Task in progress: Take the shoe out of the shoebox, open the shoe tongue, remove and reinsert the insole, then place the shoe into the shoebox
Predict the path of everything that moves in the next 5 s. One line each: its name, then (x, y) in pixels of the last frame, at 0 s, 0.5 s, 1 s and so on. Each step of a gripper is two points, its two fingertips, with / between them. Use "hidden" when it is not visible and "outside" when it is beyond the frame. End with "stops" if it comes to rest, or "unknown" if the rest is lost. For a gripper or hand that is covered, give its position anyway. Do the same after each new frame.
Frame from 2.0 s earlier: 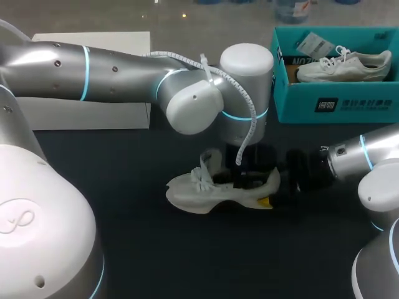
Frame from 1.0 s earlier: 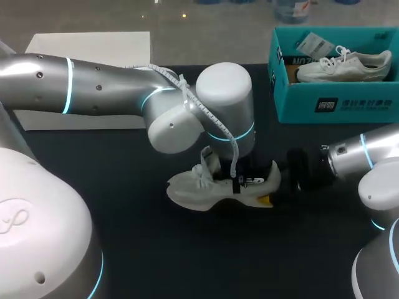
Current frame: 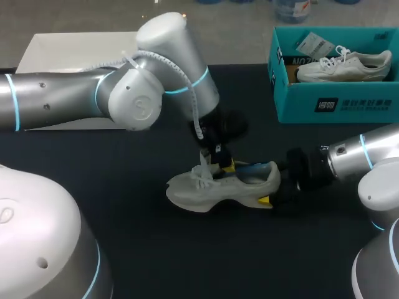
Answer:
blue and black insole: (228, 180) (229, 179) (231, 179) (231, 179) (232, 179) (232, 178) (233, 176) (235, 171) (239, 163) (250, 144) (255, 129)
robot's left gripper: (231, 171)/(231, 171) (234, 168)/(234, 169) (240, 170)/(240, 171) (243, 165)/(243, 178) (242, 168)/(243, 181) (250, 170)/(251, 181) (252, 173)/(252, 174) (246, 163)/(246, 164) (250, 149)/(250, 150) (264, 128)/(264, 129) (263, 109)/(263, 110)

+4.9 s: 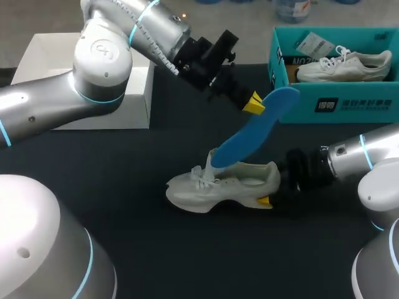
blue and black insole: (254, 129) (256, 128) (258, 125) (267, 121) (270, 122) (255, 118) (251, 124) (250, 133) stops
robot's left gripper: (262, 110)/(262, 111) (264, 108)/(264, 109) (266, 104)/(266, 105) (267, 92)/(266, 92) (266, 87)/(265, 88) (246, 82)/(246, 82) (241, 85)/(240, 85) (239, 97)/(239, 97) stops
robot's right gripper: (259, 202)/(258, 179) (259, 202)/(258, 179) (259, 202)/(258, 179) (259, 202)/(258, 179) (259, 202)/(258, 179) (259, 202)/(258, 179) (259, 202)/(258, 179) (259, 202)/(258, 179) (259, 204)/(258, 178) (261, 201)/(263, 177) (262, 196)/(266, 171)

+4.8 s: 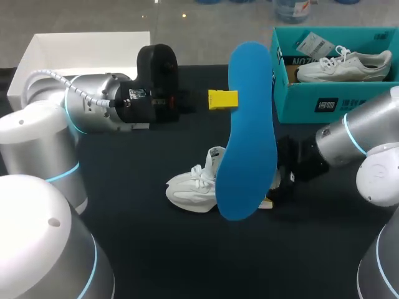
white sneaker: (223, 186) (223, 186) (223, 186) (223, 186) (223, 186) (223, 186) (223, 186) (223, 186) (223, 186) (224, 177) (225, 163)
robot's right gripper: (261, 198)/(264, 174) (264, 194)/(268, 169) (265, 190)/(269, 165) (265, 189)/(268, 164) (262, 190)/(266, 164) (263, 189)/(267, 164) (262, 181)/(264, 155) (247, 174)/(248, 149) (240, 177)/(240, 167) (242, 171)/(242, 170) (241, 159)/(242, 159)

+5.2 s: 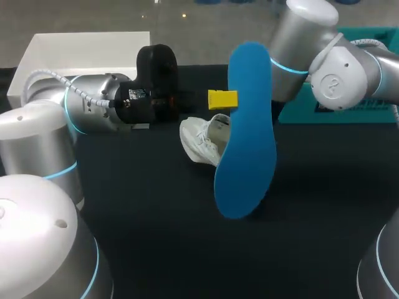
robot's right gripper: (239, 155)/(240, 155) (239, 155)/(240, 155) (240, 158)/(241, 158) (237, 160)/(242, 161) (233, 147)/(254, 153) (239, 142)/(260, 151) (254, 125)/(265, 142) (262, 105)/(268, 126) (271, 91)/(273, 114) (272, 86)/(274, 109) (272, 75)/(270, 100)

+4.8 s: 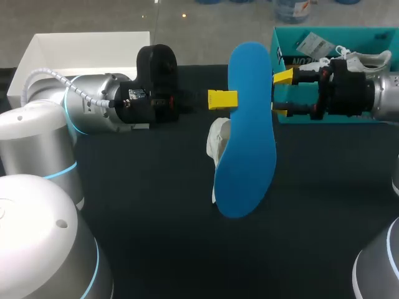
blue and black insole: (247, 135) (242, 123) (237, 111) (233, 95) (237, 88) (243, 80) (237, 85) (242, 87) (248, 85) (251, 84) (253, 90)
robot's left gripper: (238, 98)/(237, 98) (238, 98)/(237, 98) (230, 91)/(229, 92) (225, 76)/(224, 77) (227, 79)/(226, 81) (233, 74)/(233, 76) (226, 83)/(225, 84) (226, 99)/(225, 101) (243, 94)/(243, 95) (244, 96)/(243, 96) (239, 89)/(229, 100)
robot's right gripper: (274, 81)/(272, 105) (271, 69)/(269, 96) (271, 69)/(269, 95) (271, 69)/(269, 95) (271, 69)/(269, 95) (271, 69)/(269, 95) (271, 69)/(269, 95) (268, 63)/(266, 89) (258, 60)/(258, 86) (259, 72)/(259, 78) (260, 80)/(260, 81)

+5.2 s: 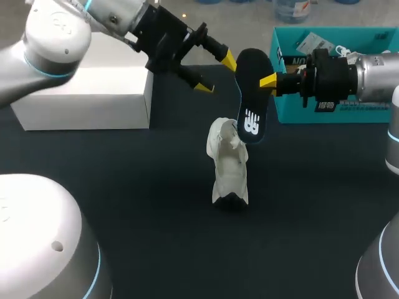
blue and black insole: (254, 94) (252, 98) (249, 99) (245, 98) (242, 98) (242, 99) (245, 96) (249, 90) (252, 84) (252, 76) (245, 76)
robot's left gripper: (234, 71)/(215, 89) (230, 41)/(196, 59) (235, 36)/(195, 45) (244, 33)/(203, 39) (253, 33)/(211, 38) (256, 32)/(214, 37) (257, 28)/(217, 40) (240, 33)/(207, 54) (235, 38)/(211, 66) (233, 46)/(219, 76) (237, 50)/(229, 78)
robot's right gripper: (260, 85)/(260, 86) (258, 89)/(259, 91) (256, 91)/(256, 92) (252, 86)/(252, 87) (249, 89)/(249, 90) (249, 89)/(249, 90) (251, 87)/(251, 88) (255, 83)/(255, 84) (258, 75)/(259, 76) (259, 67)/(259, 68) (251, 66)/(251, 68)

